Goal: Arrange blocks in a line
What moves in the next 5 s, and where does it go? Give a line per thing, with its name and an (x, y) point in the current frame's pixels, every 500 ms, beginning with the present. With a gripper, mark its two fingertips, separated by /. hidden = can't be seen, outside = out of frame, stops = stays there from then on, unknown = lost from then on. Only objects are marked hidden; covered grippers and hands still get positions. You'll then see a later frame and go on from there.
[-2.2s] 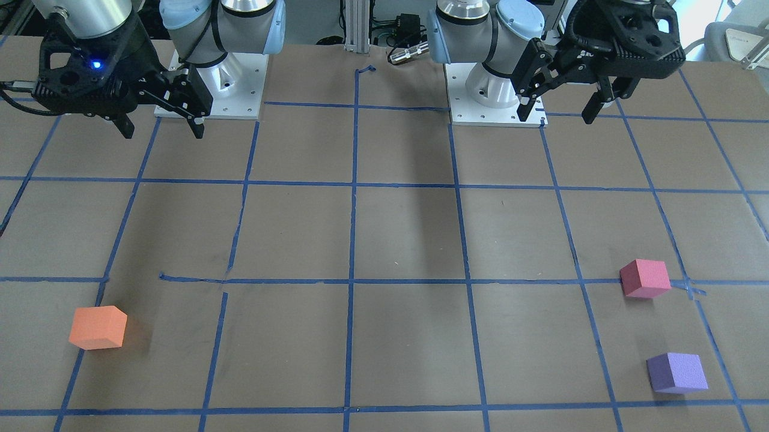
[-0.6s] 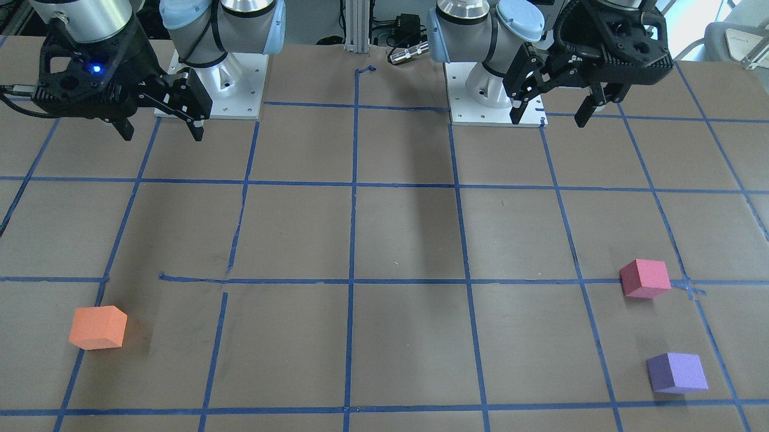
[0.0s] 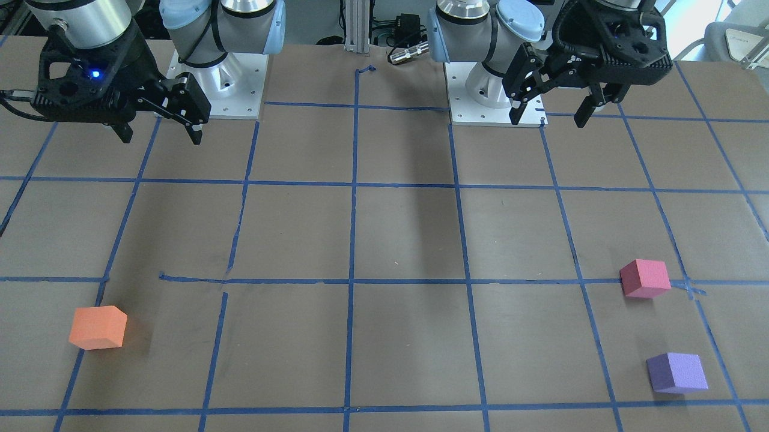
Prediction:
orange block: (99, 328) (99, 328) (99, 328) (99, 328) (99, 328) (99, 328) (99, 328) (99, 328) (96, 331) (91, 338) (182, 328)
robot's right gripper: (196, 139)/(131, 139) (190, 148)/(127, 148) (149, 175)/(84, 183) (118, 244)/(52, 253) (119, 294)/(59, 301) (123, 315)/(66, 322) (121, 320)/(65, 326) (123, 320)/(68, 327) (121, 324)/(72, 329) (107, 333)/(69, 337) (200, 318)/(164, 318)

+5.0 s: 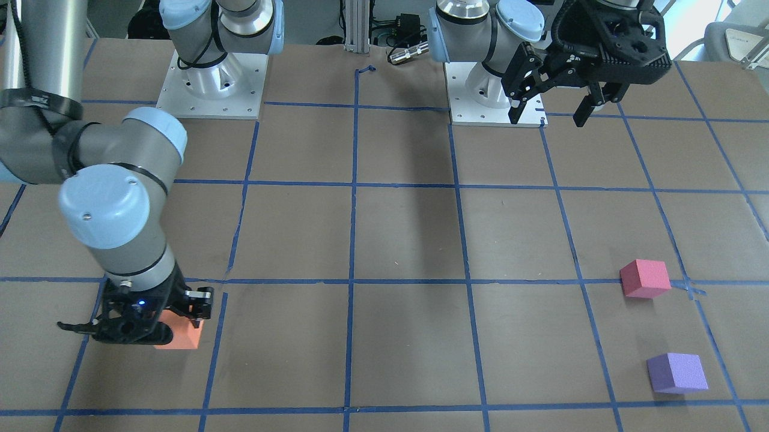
orange block: (178, 329) (262, 321) (342, 314) (353, 310) (364, 305) (370, 304) stops
robot's left gripper: (573, 124)/(514, 121) (573, 124)/(514, 122) (573, 124)/(514, 121) (573, 123)/(514, 121) (573, 124)/(514, 121) (573, 124)/(514, 121) (573, 124)/(514, 122) (572, 125)/(513, 122) (542, 136)/(484, 128) (483, 197)/(424, 188) (439, 249)/(384, 242)
robot's right gripper: (194, 319)/(157, 320) (297, 304)/(264, 303) (354, 301)/(323, 300) (375, 294)/(346, 294) (380, 291)/(352, 291) (388, 289)/(347, 288) (384, 277)/(336, 274) (309, 238)/(253, 237) (232, 197)/(168, 194) (223, 178)/(159, 179) (215, 168)/(152, 172)

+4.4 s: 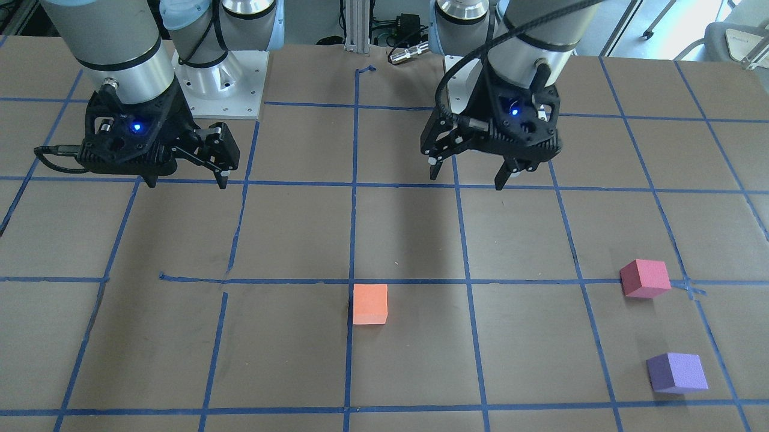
orange block: (370, 304) (370, 304) (370, 304) (370, 304) (370, 304) (370, 304) (373, 305) (376, 307) (442, 303) (561, 296) (646, 297)
robot's left gripper: (494, 185)/(435, 176) (443, 244)/(387, 236) (420, 286)/(370, 280) (405, 308)/(358, 305) (391, 309)/(347, 307) (391, 312)/(345, 308) (392, 310)/(347, 308) (384, 304)/(353, 303) (423, 307)/(394, 307) (565, 296)/(535, 294) (666, 295)/(639, 294)
robot's right gripper: (222, 182)/(158, 182) (219, 168)/(156, 171) (202, 163)/(138, 165) (204, 152)/(140, 155) stops

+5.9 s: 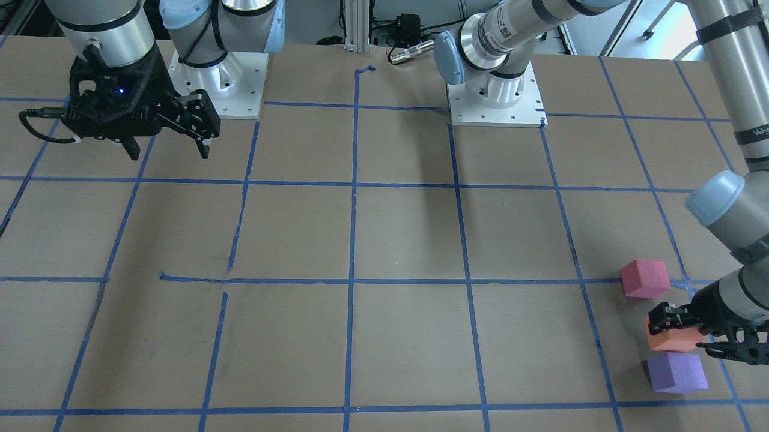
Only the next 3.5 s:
orange block: (672, 332) (666, 328) (660, 323) (657, 320) stops
robot's left gripper: (681, 335)/(653, 331) (668, 331)/(643, 330) (667, 325)/(642, 324) (660, 322)/(635, 320) (679, 312)/(637, 308) (684, 232)/(637, 228) (553, 158)/(498, 156) (511, 126)/(454, 124)

